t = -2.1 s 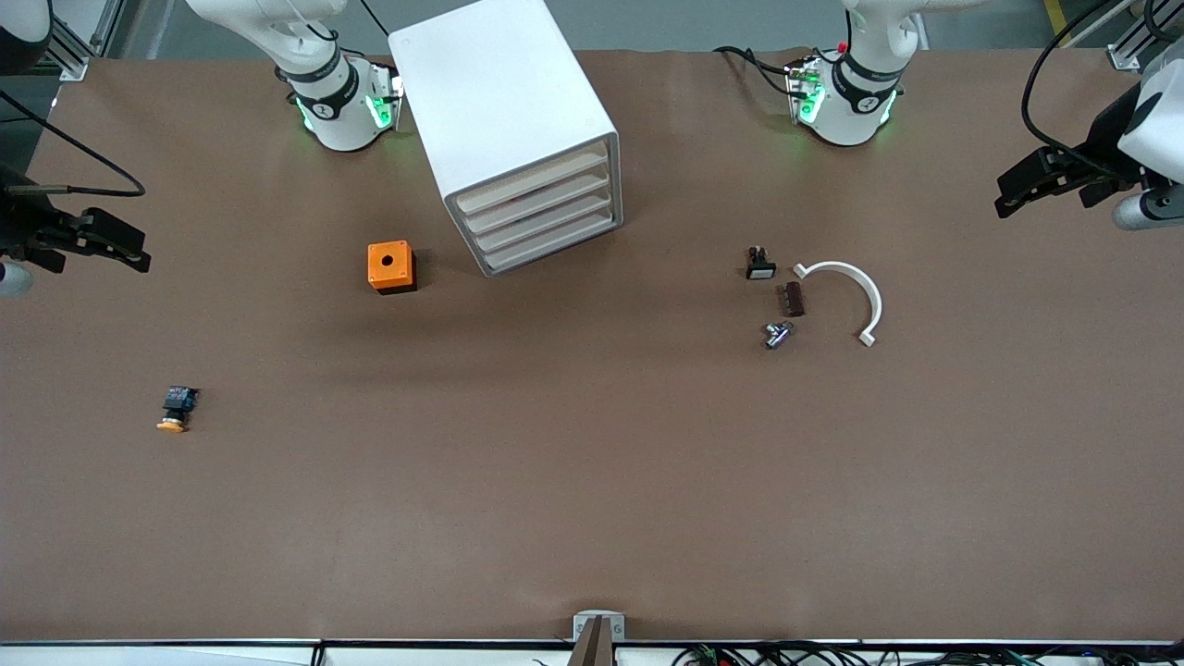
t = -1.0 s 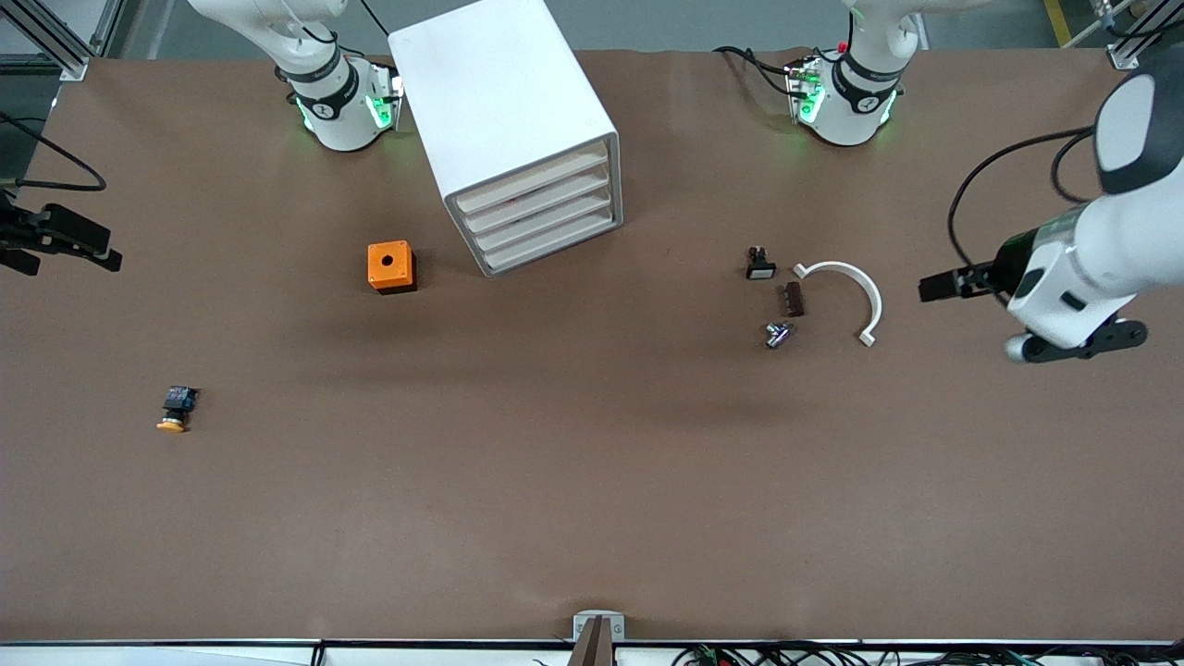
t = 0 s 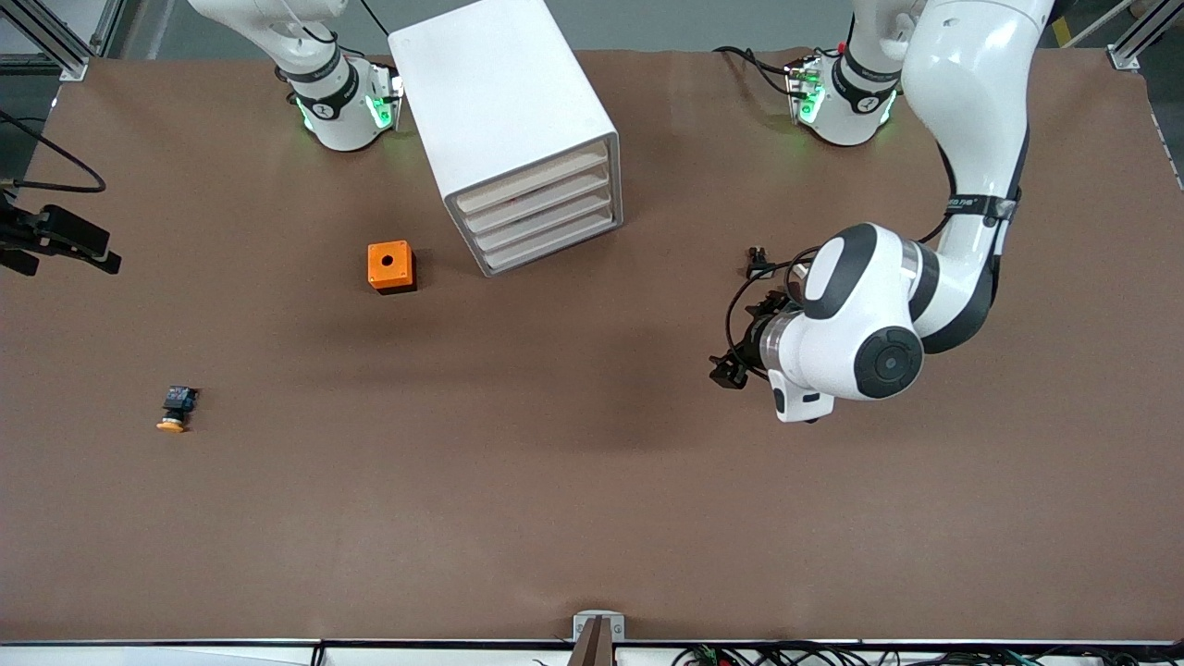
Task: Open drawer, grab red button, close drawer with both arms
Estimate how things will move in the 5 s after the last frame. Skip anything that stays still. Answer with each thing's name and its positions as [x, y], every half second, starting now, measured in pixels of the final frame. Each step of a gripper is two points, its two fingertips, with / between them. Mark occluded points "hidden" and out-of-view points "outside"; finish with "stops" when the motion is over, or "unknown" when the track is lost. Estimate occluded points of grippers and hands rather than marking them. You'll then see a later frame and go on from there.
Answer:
white drawer: [524, 174] [524, 174] [524, 174] [524, 174] [524, 174] [524, 174] [524, 175] [529, 185] [543, 218] [551, 235] [551, 235]
red push button: hidden hidden hidden hidden hidden hidden hidden hidden [556, 239] [564, 262] [563, 264]
robot's left gripper: [715, 358]/[747, 311] [683, 346]/[696, 294] [627, 313]/[625, 262] [586, 268]/[577, 224] [578, 215]/[575, 192] [577, 211]/[572, 191] [568, 199]/[564, 179] [570, 199]/[568, 193] [602, 252]/[600, 246] [616, 280]/[614, 263] [676, 362]/[669, 314]
robot's right gripper: [39, 268]/[115, 266] [39, 268]/[116, 266] [40, 269]/[117, 267] [64, 275]/[141, 270] [86, 290]/[163, 282] [118, 315]/[194, 305] [171, 318]/[243, 313] [275, 275]/[342, 288] [397, 246]/[456, 272] [506, 238]/[554, 271] [527, 247]/[567, 284]

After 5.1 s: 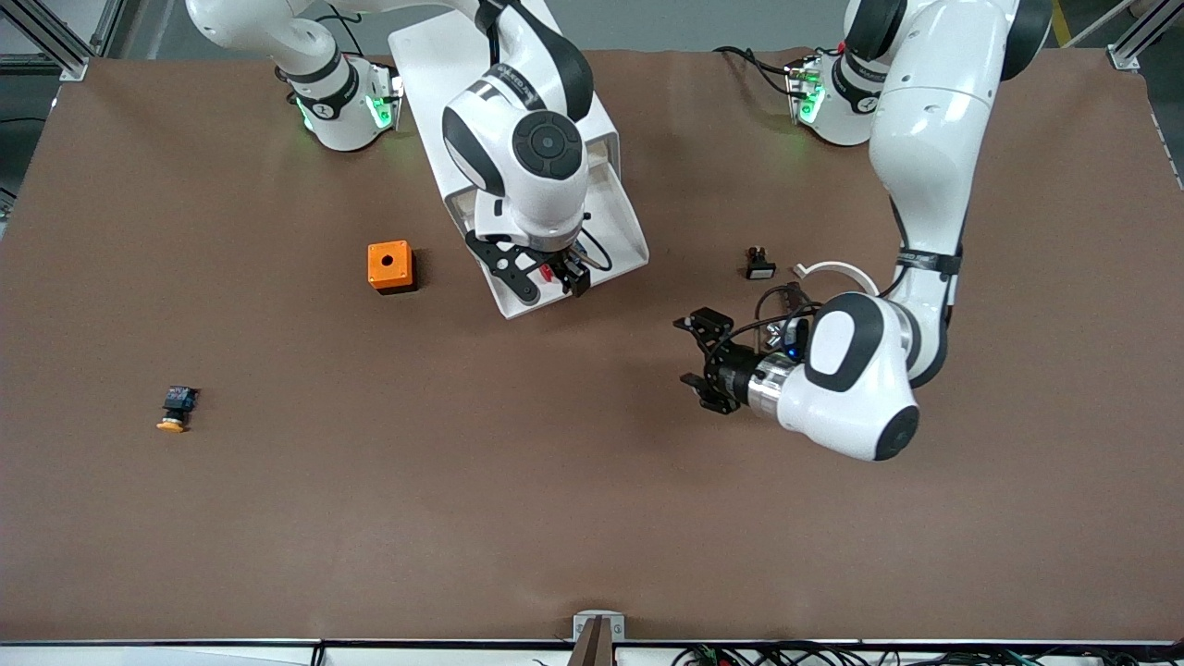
white drawer: [551, 235] [551, 235] [551, 235] [551, 235] [551, 235] [551, 235] [548, 228] [540, 210] [533, 195] [526, 180] [524, 174]
red push button: [562, 265] [562, 265] [562, 265] [541, 269] [453, 294] [310, 344] [228, 385] [221, 413] [230, 413] [239, 414] [243, 414]
robot's left gripper: [684, 372]/[677, 322] [696, 393]/[712, 338] [721, 392]/[753, 344] [707, 385]/[747, 345] [681, 373]/[727, 342] [613, 329]/[662, 313] [588, 301]/[636, 285] [564, 272]/[612, 258] [547, 240]/[596, 230] [539, 223]/[586, 212] [542, 225]/[590, 213]
robot's right gripper: [527, 248]/[566, 286] [537, 241]/[572, 281] [547, 246]/[577, 278] [551, 257]/[569, 275] [457, 276]/[479, 294] [278, 335]/[309, 343] [210, 389]/[239, 391] [208, 414]/[234, 413] [219, 428]/[243, 424] [225, 422]/[249, 418] [229, 416]/[253, 413]

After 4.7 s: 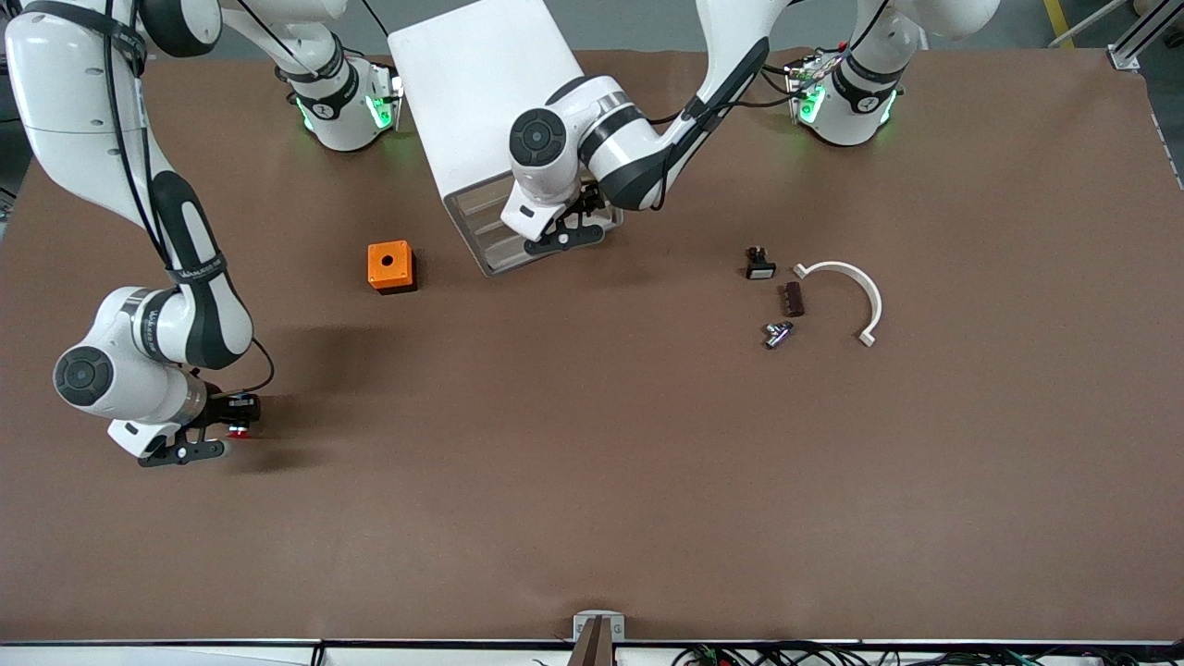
robot's left gripper: [536, 220]/[584, 209] [562, 252]/[610, 237] [677, 368]/[728, 341] [810, 377]/[868, 344] [901, 346]/[966, 314] [966, 289]/[1041, 271] [993, 236]/[1068, 229] [1006, 218]/[1083, 210] stops
robot's right gripper: [228, 418]/[251, 414] [229, 416]/[253, 413] [211, 418]/[258, 413] [190, 395]/[244, 392] [151, 354]/[213, 351] [114, 319]/[182, 315] [70, 294]/[145, 290] [48, 285]/[127, 281] stops

